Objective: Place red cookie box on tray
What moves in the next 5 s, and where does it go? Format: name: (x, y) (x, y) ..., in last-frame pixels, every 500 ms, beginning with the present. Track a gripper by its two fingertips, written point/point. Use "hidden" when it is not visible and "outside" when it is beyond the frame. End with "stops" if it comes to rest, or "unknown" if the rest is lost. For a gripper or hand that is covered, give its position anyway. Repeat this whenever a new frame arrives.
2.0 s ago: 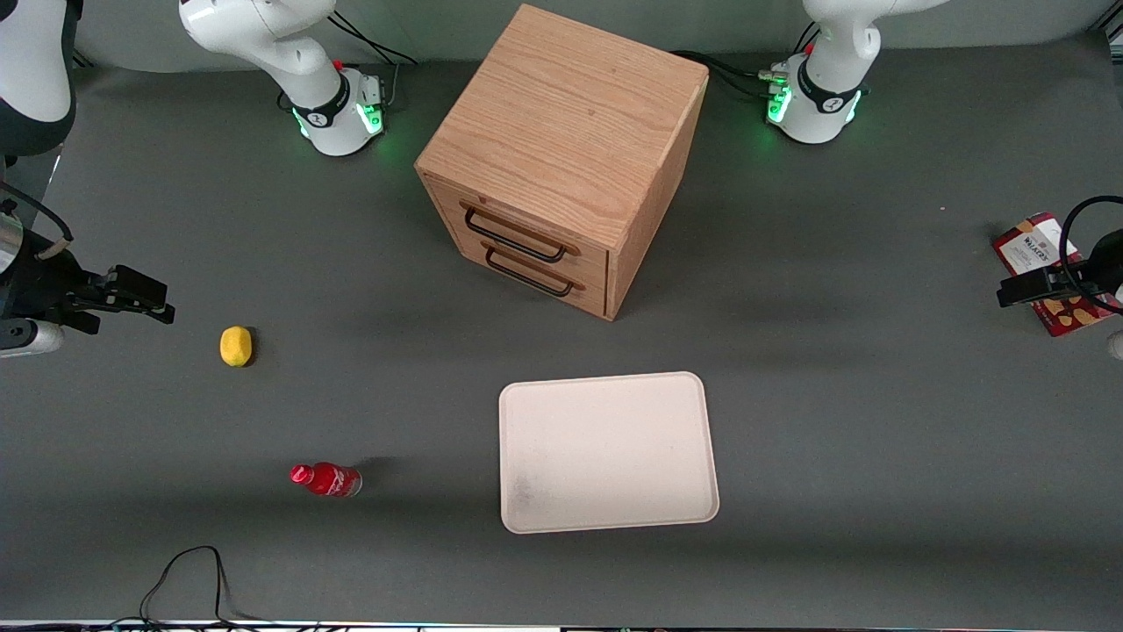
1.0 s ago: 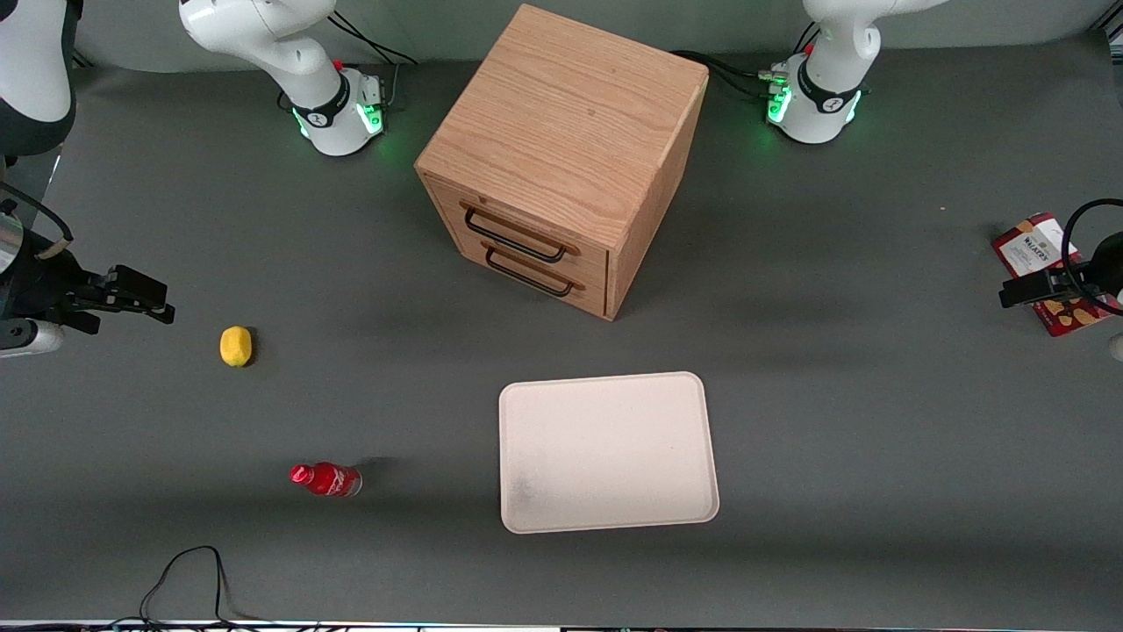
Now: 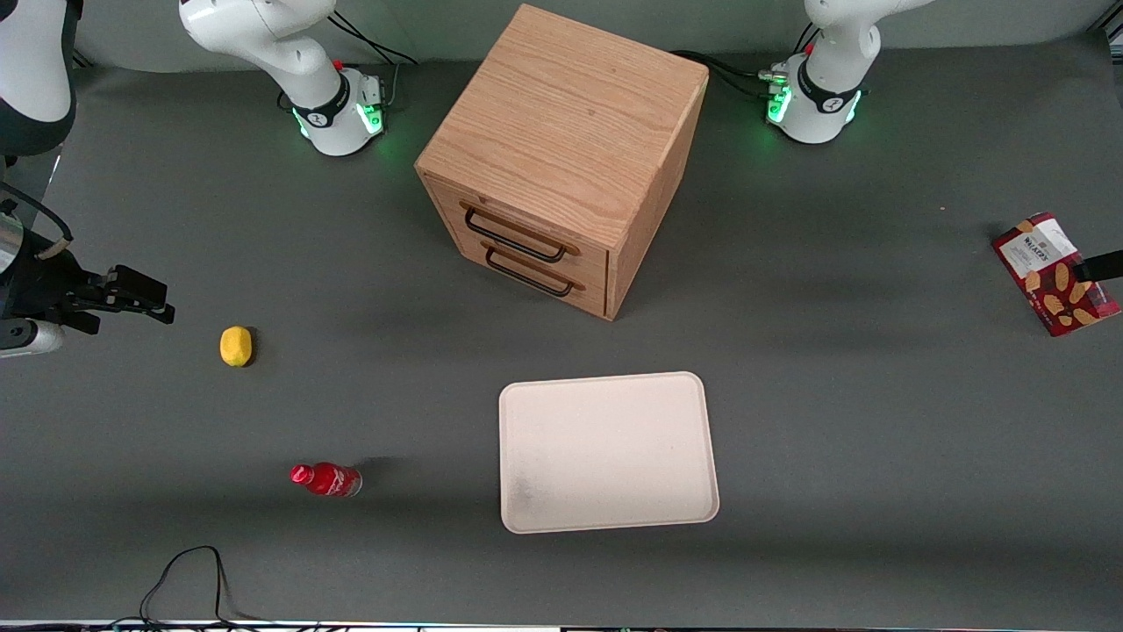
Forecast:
red cookie box: (1056, 274) (1056, 274) (1056, 274) (1056, 274) (1056, 274) (1056, 274) (1056, 274) (1058, 273) (1055, 276) (1032, 292) (1010, 309)
gripper: (1070, 276)/outside outside outside outside (1112, 227)/outside (1071, 250)/(1120, 241) (1047, 267)/(1091, 258) (1051, 268)/(1074, 263) (1061, 268)/(1063, 268) outside outside

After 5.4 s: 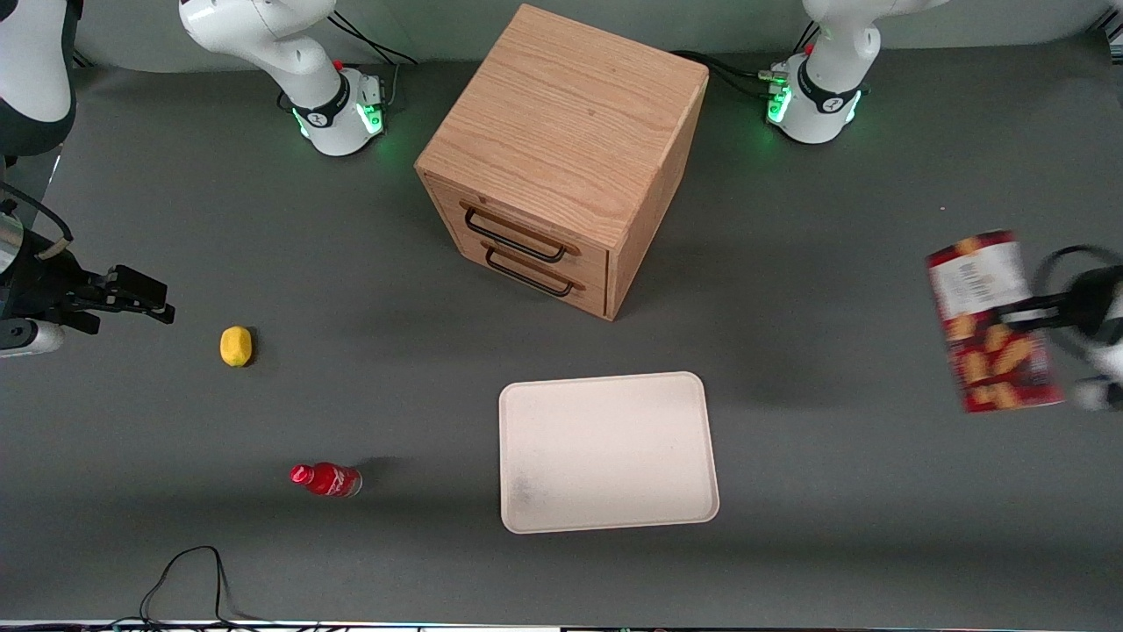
red cookie box: (993, 321) (767, 407) (698, 445) (688, 453) stops
gripper: (986, 318)/(988, 317) (762, 402)/(764, 402) (701, 439)/(703, 439) (689, 446)/(691, 446) (690, 450)/(692, 450) (675, 456)/(712, 454) (672, 457)/(720, 454) (693, 433)/(745, 430) (787, 376)/(849, 375) (919, 288)/(989, 285) (958, 259)/(1033, 255)

